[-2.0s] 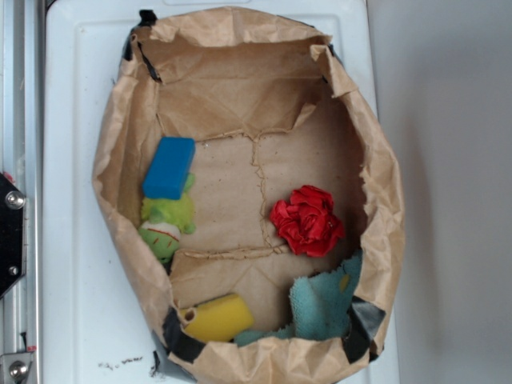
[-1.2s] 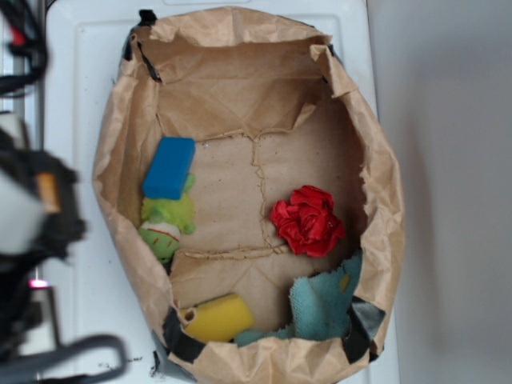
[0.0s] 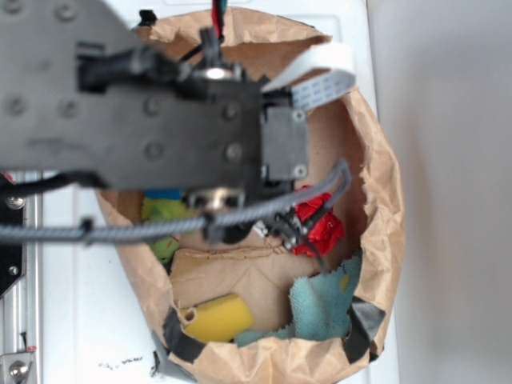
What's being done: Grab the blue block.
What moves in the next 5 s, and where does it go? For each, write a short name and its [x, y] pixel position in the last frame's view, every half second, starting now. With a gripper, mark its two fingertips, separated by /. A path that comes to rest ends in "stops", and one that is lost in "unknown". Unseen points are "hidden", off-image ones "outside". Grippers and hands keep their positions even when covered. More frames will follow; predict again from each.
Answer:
blue block: [169, 168] [169, 168] [169, 168] [169, 168] [169, 168] [169, 168] [169, 168] [169, 168] [167, 168] [162, 168] [158, 169]
black robot gripper: [253, 212]/[208, 128] [253, 204]/[208, 118] [254, 195]/[206, 110] [255, 184]/[202, 106] [256, 173]/[198, 102] [243, 169]/[184, 103] [220, 170]/[164, 108] [210, 193]/[148, 135] [198, 197]/[140, 144] [188, 190]/[141, 148] [177, 184]/[142, 152]

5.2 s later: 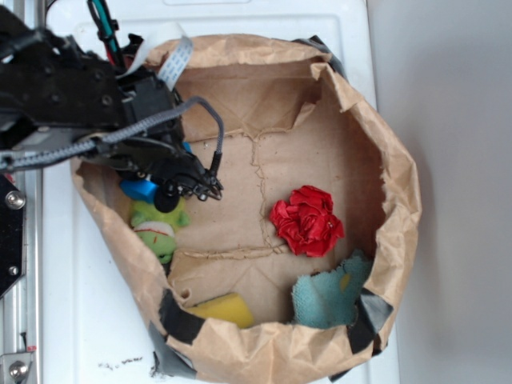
blue block: [156, 169] [157, 171] [160, 172] [165, 171] [169, 169] hidden hidden hidden [144, 187] [134, 174] [133, 162]
green plush frog: [158, 222] [159, 222] [161, 222] [165, 221] [169, 225] [176, 230] [180, 234] [176, 242] [171, 252] [170, 238] [168, 221]
black robot gripper: [173, 181]/[142, 154] [196, 189]/[148, 144] [211, 195]/[154, 138] [213, 197]/[159, 138] [213, 200]/[166, 143] [206, 202]/[173, 157] [202, 204]/[178, 165] [183, 204]/[160, 166] [156, 206]/[135, 167] [148, 197]/[128, 153] [173, 198]/[155, 147]

